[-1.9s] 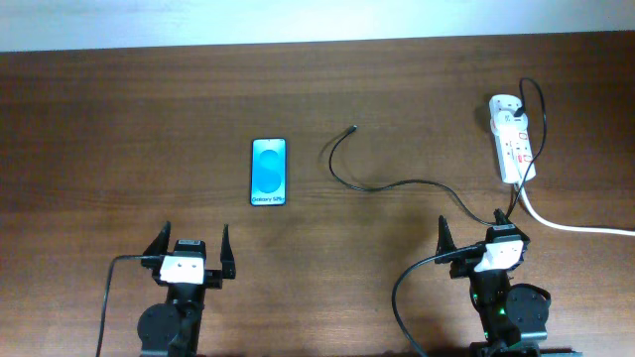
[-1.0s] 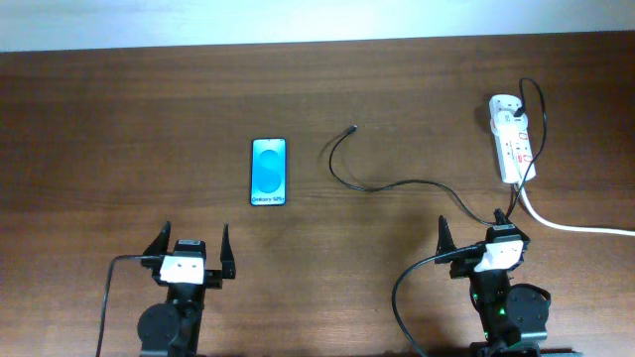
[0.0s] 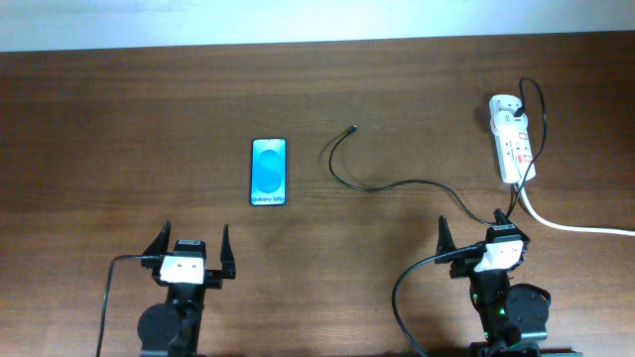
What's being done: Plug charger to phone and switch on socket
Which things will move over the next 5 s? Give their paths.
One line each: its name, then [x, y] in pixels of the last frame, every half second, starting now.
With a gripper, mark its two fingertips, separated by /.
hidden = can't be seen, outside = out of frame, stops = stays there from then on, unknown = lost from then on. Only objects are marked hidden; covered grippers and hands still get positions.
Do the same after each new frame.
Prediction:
robot's left gripper: [170, 224]/[224, 227] [170, 224]/[224, 227] [170, 224]/[224, 227] [171, 224]/[225, 227] [166, 159]/[225, 170] [241, 131]/[282, 137] [249, 150]/[291, 152] [249, 163]/[291, 165] [249, 171]/[291, 171] [252, 173]/[288, 172] [254, 174]/[286, 173]

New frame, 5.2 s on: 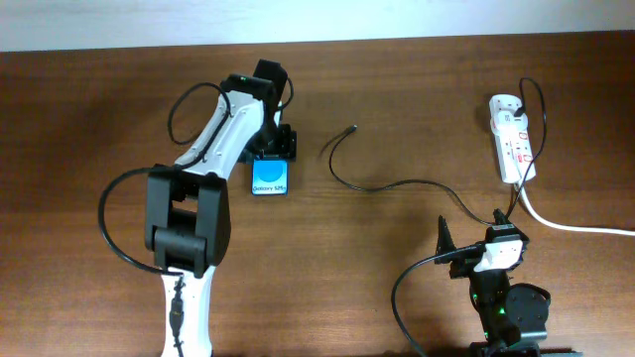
blue-screen Galaxy phone: [270, 161] [283, 166] [295, 163] [295, 147] [270, 151] [245, 155] [240, 156] [240, 156] [258, 167] [274, 166] [280, 152]
robot's left gripper: [255, 161]/[288, 161] [268, 165]/[301, 157] [304, 181]/[328, 152] [299, 163]/[313, 128] [276, 160]/[298, 132] [226, 160]/[259, 149] [225, 158]/[258, 148] [225, 158]/[258, 148] [237, 170]/[267, 157] [266, 176]/[290, 154] [281, 166]/[290, 133]
robot's right gripper: [442, 218]/[494, 212] [442, 218]/[494, 212] [442, 218]/[494, 212] [430, 221]/[481, 208] [408, 229]/[448, 201] [396, 140]/[428, 138] [344, 127]/[356, 138] [331, 130]/[343, 140] [357, 135]/[372, 146] [349, 120]/[364, 128] [295, 144]/[314, 147]

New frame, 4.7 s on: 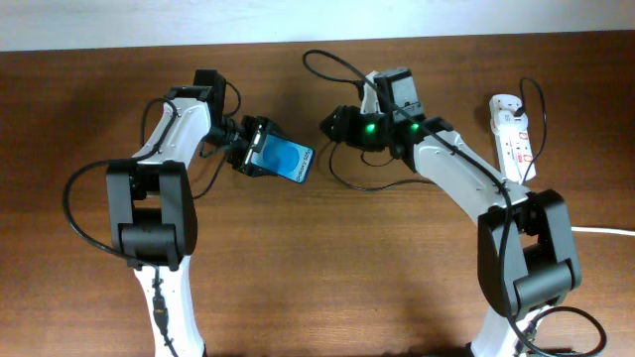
blue-screen Galaxy phone: [278, 156] [281, 150] [284, 149] [283, 148] [286, 149] [320, 101] [281, 79] [282, 70] [288, 87] [288, 100] [267, 100]
robot's left gripper: [275, 172]/[288, 141] [282, 166]/[290, 132] [285, 164]/[293, 130] [286, 163]/[293, 129] [282, 169]/[293, 126] [297, 125]/[300, 103] [277, 95]/[284, 63] [286, 58]/[286, 43] [288, 55]/[289, 53] [296, 100]/[296, 99] [262, 90]/[262, 89]
robot's right gripper: [322, 125]/[341, 131] [289, 150]/[306, 152] [291, 146]/[300, 147] [293, 142]/[293, 142] [293, 143]/[294, 143] [329, 97]/[329, 97] [293, 79]/[293, 79] [291, 70]/[291, 71] [289, 66]/[291, 74] [376, 104]/[390, 119] [330, 131]/[343, 144]

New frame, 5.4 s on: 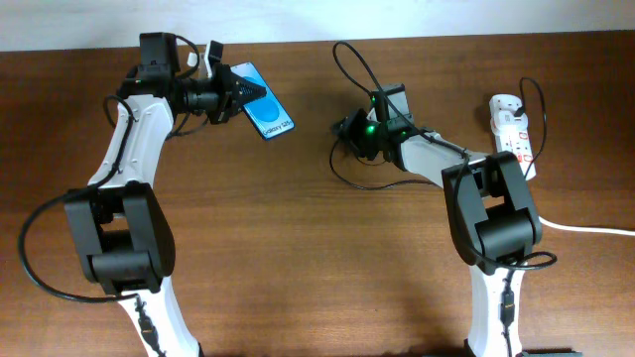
blue-screen Galaxy phone: [262, 101] [270, 103] [278, 104] [282, 109] [282, 113] [280, 112] [277, 110] [281, 111] [288, 113] [289, 113] [283, 111]
black charger cable: [446, 186] [446, 190] [446, 193] [438, 197] [426, 197] stops
robot's left gripper: [263, 93]/[264, 92] [269, 92]/[270, 91] [281, 92]/[281, 92] [291, 98]/[291, 98] [292, 103]/[292, 102] [296, 104]/[296, 104] [286, 99]/[286, 99] [290, 101]/[290, 100] [297, 103]/[297, 102] [297, 103]/[298, 102] [290, 100]/[291, 100]
robot's right gripper: [332, 128]/[341, 138] [338, 137]/[338, 137] [324, 181]/[324, 181] [320, 198]/[320, 198] [297, 185]/[297, 185] [297, 182]/[297, 182] [296, 185]/[296, 186] [296, 183]/[296, 183] [296, 182]/[296, 182] [301, 180]/[301, 180] [302, 180]/[302, 180]

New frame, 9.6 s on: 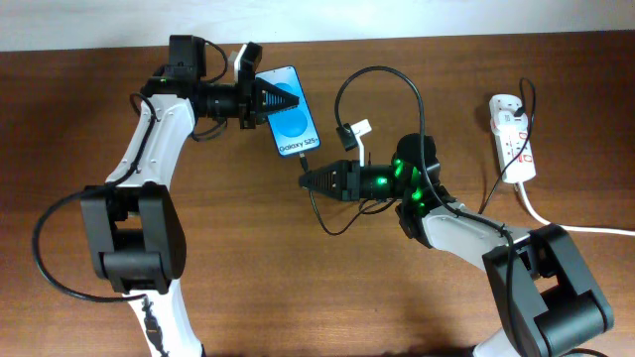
blue-screen Galaxy phone: [288, 111] [293, 112] [298, 113] [296, 113] [293, 112] [290, 111] [291, 109] [293, 110] [298, 111] [300, 116] [301, 122]
robot's left gripper: [297, 101]/[297, 100] [297, 101]/[297, 100] [308, 104]/[308, 103] [305, 103]/[305, 102] [301, 102]/[301, 101] [299, 101]/[299, 101] [299, 101]/[299, 100] [299, 99]/[299, 98] [309, 102]/[309, 101] [310, 102]/[310, 102] [312, 114]/[312, 113]
robot's right gripper: [301, 180]/[302, 180] [301, 180]/[301, 180] [301, 184]/[301, 184] [308, 180]/[308, 180] [310, 177]/[310, 177] [313, 173]/[313, 173] [307, 177]/[307, 177] [307, 175]/[307, 175] [307, 178]/[307, 178] [310, 177]/[311, 177] [311, 185]/[311, 185]

